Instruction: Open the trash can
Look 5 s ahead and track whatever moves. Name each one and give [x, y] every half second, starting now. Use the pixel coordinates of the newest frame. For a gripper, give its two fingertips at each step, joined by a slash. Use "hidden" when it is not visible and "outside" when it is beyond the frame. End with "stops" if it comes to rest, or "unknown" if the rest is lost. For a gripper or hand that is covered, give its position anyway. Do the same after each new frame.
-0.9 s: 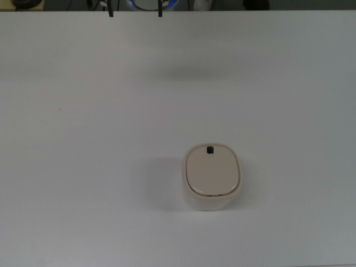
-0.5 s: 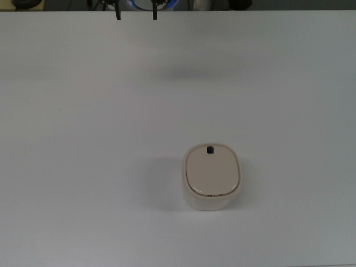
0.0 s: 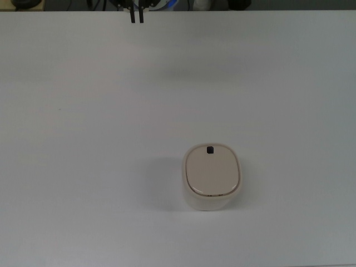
beige trash can lid: [212, 170] [212, 170] [212, 170] [212, 170] [213, 171] [214, 174] [218, 184] stops
gripper: [134, 20]/[143, 20] [155, 53]/[155, 53] [189, 114]/[190, 114] [201, 148]/[201, 148] [214, 156]/[214, 156] [215, 156]/[215, 156] [198, 108]/[199, 108] [169, 53]/[170, 53] [149, 25]/[154, 25] [131, 23]/[160, 24] [123, 20]/[167, 20]

